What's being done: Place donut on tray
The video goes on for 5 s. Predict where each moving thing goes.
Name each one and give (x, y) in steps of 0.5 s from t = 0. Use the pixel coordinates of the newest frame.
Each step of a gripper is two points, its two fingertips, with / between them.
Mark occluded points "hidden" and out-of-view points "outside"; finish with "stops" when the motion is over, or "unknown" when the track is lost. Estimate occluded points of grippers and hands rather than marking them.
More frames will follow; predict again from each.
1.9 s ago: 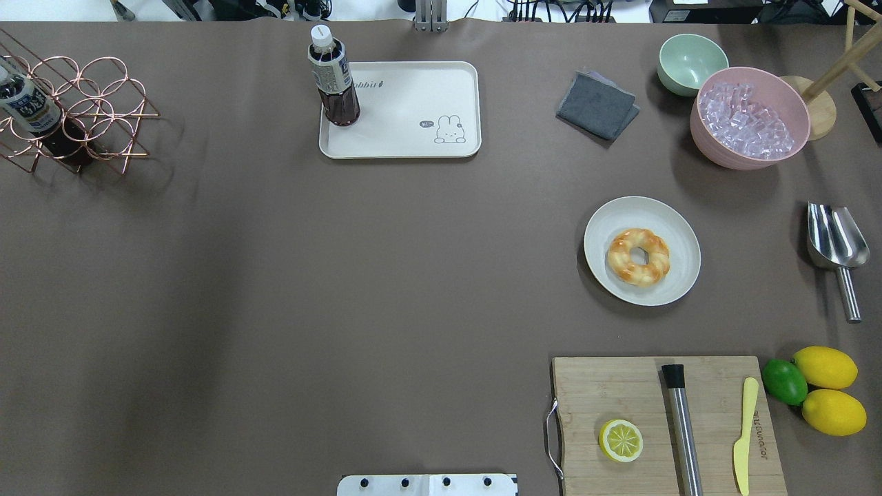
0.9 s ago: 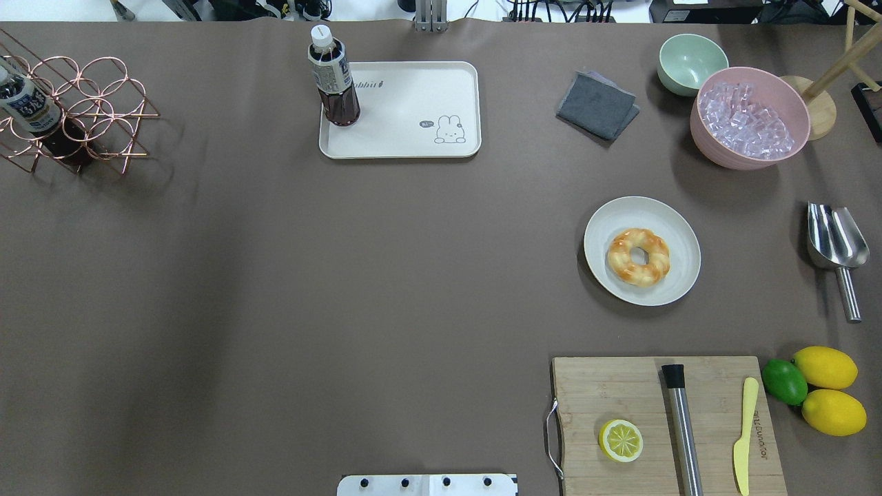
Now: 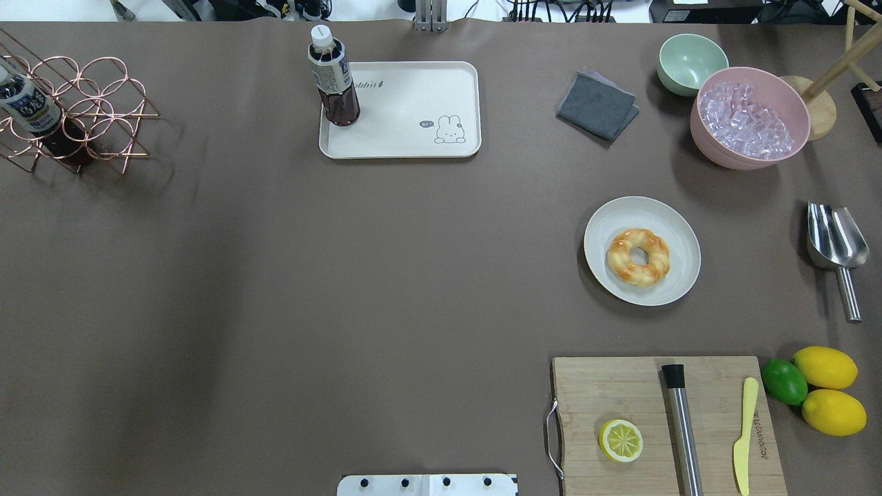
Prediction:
black robot gripper: outside outside outside outside outside (823, 205)/(878, 208) (745, 211)/(797, 215) (712, 230)/(762, 233) (686, 244)/(729, 247) (683, 247)/(703, 248) (680, 247)/(685, 248)

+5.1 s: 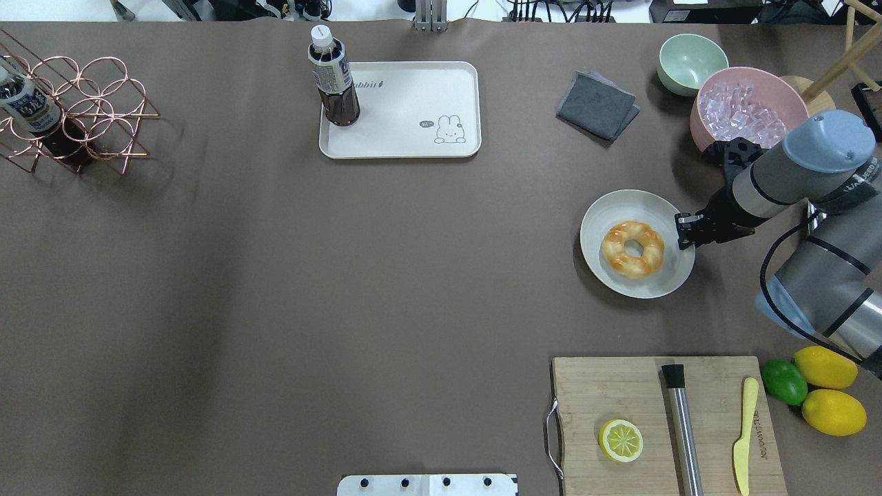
white round plate: (638, 244) (618, 223) (576, 180) (510, 133) (448, 105) (421, 102) (414, 104) stops
glazed golden donut: (633, 249) (613, 229) (571, 185) (505, 138) (445, 111) (419, 107) (411, 109) stops
black robot gripper: (679, 247)/(685, 248) (666, 223)/(672, 224) (627, 184)/(632, 185) (560, 144)/(565, 146) (492, 125)/(498, 128) (458, 126)/(464, 130) (446, 126)/(461, 139) (440, 124)/(472, 150) (479, 129)/(523, 161) (615, 171)/(664, 193) outside

